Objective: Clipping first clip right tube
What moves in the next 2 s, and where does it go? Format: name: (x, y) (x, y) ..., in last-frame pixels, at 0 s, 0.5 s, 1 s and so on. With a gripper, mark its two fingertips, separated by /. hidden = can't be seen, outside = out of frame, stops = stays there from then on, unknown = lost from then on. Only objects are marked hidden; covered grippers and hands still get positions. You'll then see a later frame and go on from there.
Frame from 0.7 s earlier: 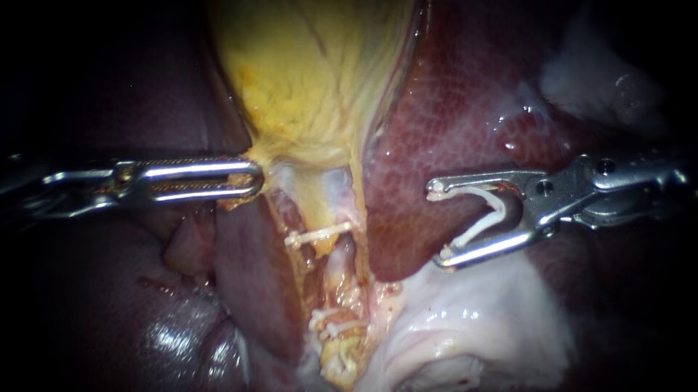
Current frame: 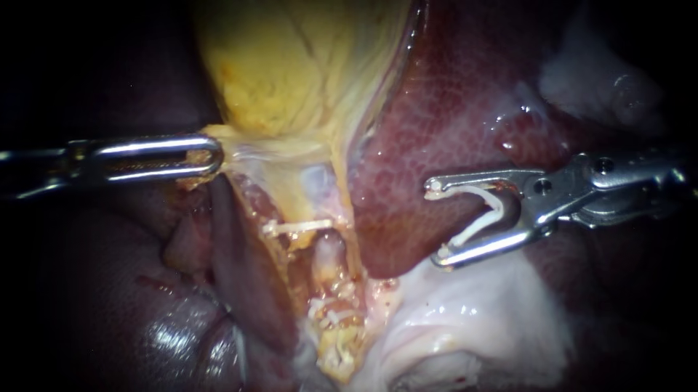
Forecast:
white surgical clip: (469, 218) (432, 236) (385, 252) (364, 269) (358, 297)
right gripper: (425, 183)/(435, 262) (393, 203)/(400, 277) (354, 224)/(357, 286) (334, 244)/(340, 301) (325, 277)/(339, 331)

